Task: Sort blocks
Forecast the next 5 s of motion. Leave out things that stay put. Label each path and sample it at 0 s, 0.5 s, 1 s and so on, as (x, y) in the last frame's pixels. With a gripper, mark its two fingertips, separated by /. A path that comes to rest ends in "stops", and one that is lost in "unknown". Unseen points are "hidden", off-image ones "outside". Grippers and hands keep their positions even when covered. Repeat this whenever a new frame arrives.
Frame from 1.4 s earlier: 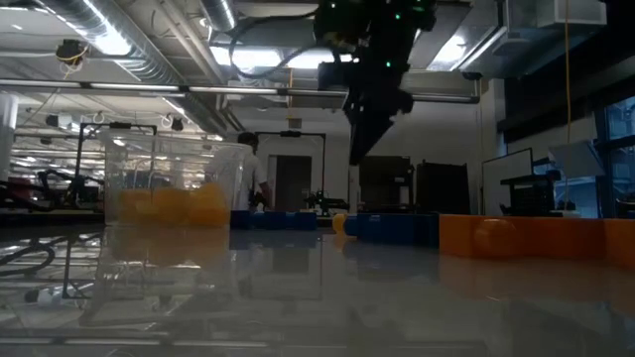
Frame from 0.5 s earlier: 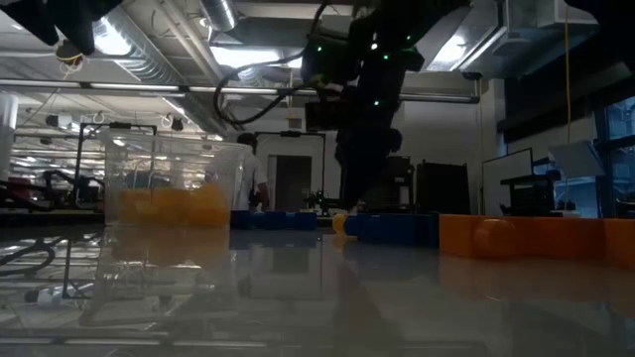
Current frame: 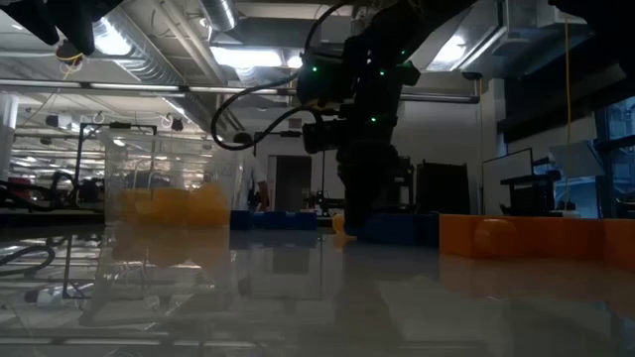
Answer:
blue block: (370, 227) (338, 206) (307, 185) (288, 173) hidden hidden hidden hidden hidden hidden hidden
robot's left gripper: (89, 53)/(57, 44) (89, 53)/(57, 44) (91, 50)/(58, 41) (100, 23)/(76, 8) (125, 12)/outside (137, 11)/(134, 1) (137, 12)/(134, 1) (137, 12)/(134, 1) (138, 12)/(135, 2) (152, 1)/outside (179, 47)/(175, 47)
robot's right gripper: (349, 230)/(348, 227) (363, 250)/(363, 246) (353, 241)/(354, 240) (209, 107)/(211, 121) outside outside outside outside outside outside (236, 37)/(235, 36)

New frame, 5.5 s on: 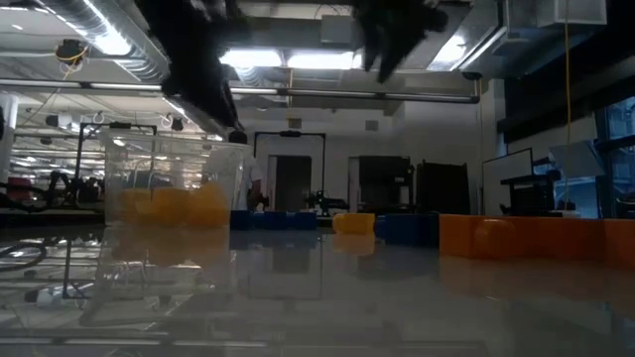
blue block: (246, 220) (246, 220) (246, 220) (246, 220) (249, 220) (254, 215) (258, 189) (263, 163) hidden hidden hidden
blue block: (287, 220) (287, 220) (287, 220) (287, 220) (289, 220) (293, 221) (297, 221) (302, 221) stops
robot's left gripper: (235, 115)/(233, 123) (244, 177)/(241, 189) (247, 195)/(244, 206) (243, 198)/(241, 209) (253, 208)/(251, 220) (251, 212)/(251, 215) (257, 210)/(257, 211) (256, 175)/(256, 175) (209, 6)/(209, 5) outside outside
robot's right gripper: (377, 82)/(364, 71) (428, 83)/(417, 70) (461, 103)/(449, 90) (464, 121)/(452, 108) (461, 121)/(449, 108) (459, 121)/(447, 108) (459, 121)/(447, 109) (453, 123)/(441, 116) (434, 137)/(424, 134) (426, 174)/(418, 166) (418, 174)/(424, 169)

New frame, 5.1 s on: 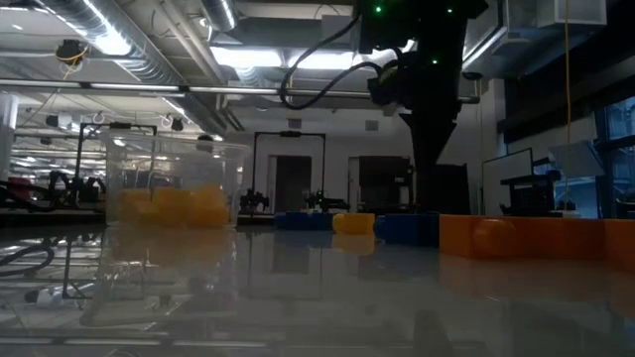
yellow block: hidden hidden hidden hidden hidden hidden hidden hidden (388, 218) (380, 209) (339, 132)
robot's right gripper: (420, 174)/(426, 170) (455, 176)/(453, 171) (484, 161)/(469, 158) (421, 166)/(422, 177) (435, 197)/(447, 204) (430, 206)/(448, 215) (409, 226)/(429, 236) (404, 225)/(418, 233) (399, 219)/(411, 225) (394, 213)/(406, 218) (344, 136)/(354, 147)

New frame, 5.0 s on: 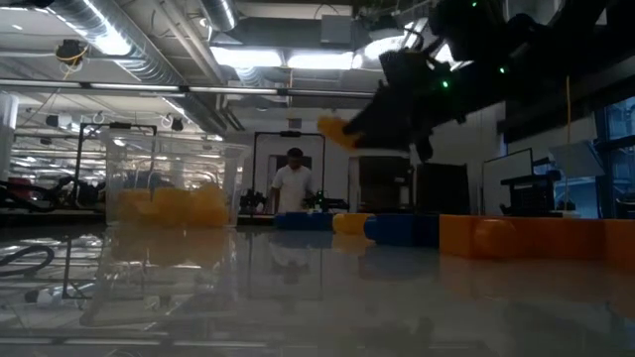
yellow block: (339, 132) (286, 69) (240, 92) (209, 138) (200, 189) (195, 192) stops
robot's right gripper: (344, 136)/(354, 147) (292, 75)/(303, 85) (223, 97)/(234, 104) (215, 107)/(226, 115) (213, 115)/(229, 124) (235, 101)/(243, 107) (335, 160)/(334, 157) (365, 192)/(352, 189) (367, 210)/(348, 201) (372, 214)/(349, 206) (370, 233)/(349, 226)

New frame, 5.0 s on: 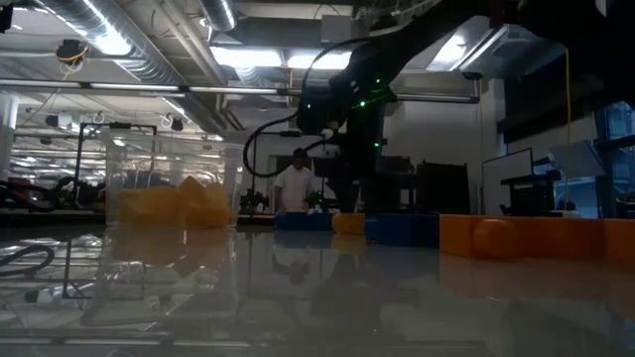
yellow block: (353, 224) (315, 199) (247, 136) (224, 106) (212, 136) (221, 183) (224, 192) stops
robot's left gripper: outside outside outside outside outside outside (153, 3)/outside (245, 8)/(245, 1) (349, 100)/(354, 100) (364, 174)/(362, 181) (378, 187)/(373, 194)
robot's right gripper: (370, 233)/(349, 226) (350, 229)/(337, 225) (238, 132)/(234, 125) (211, 98)/(218, 89) (212, 118)/(220, 107) (217, 116)/(225, 105) (279, 94)/(279, 87) (334, 49)/(331, 49) (378, 41)/(366, 38) (382, 17)/(367, 17) (383, 14)/(368, 16)

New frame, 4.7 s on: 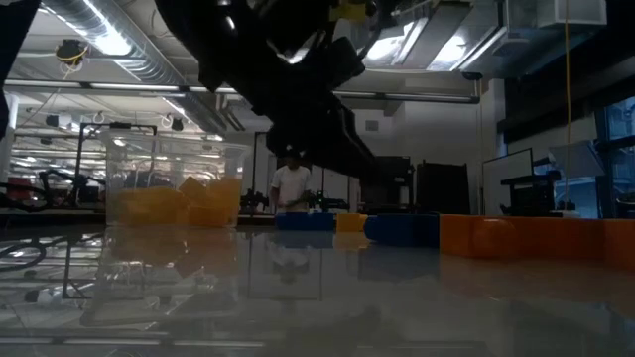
blue block: (398, 229) (400, 228) (401, 227) (400, 214) (397, 191) (394, 169) hidden hidden hidden hidden hidden
robot's left gripper: (380, 172)/(377, 178) (377, 188)/(371, 193) (383, 216)/(378, 223) (382, 228)/(377, 235) (384, 227)/(381, 230) (381, 187)/(380, 187) (289, 47)/(274, 34) outside outside outside outside
robot's right gripper: (382, 15)/(368, 16) (383, 14)/(368, 16) (383, 14)/(368, 16) (383, 14)/(368, 16) (383, 14)/(368, 16) (383, 14)/(368, 16) (385, 11)/(368, 15) (385, 11)/(368, 15) (383, 10)/(370, 16) (387, 22)/(376, 28) (437, 106)/(407, 110)

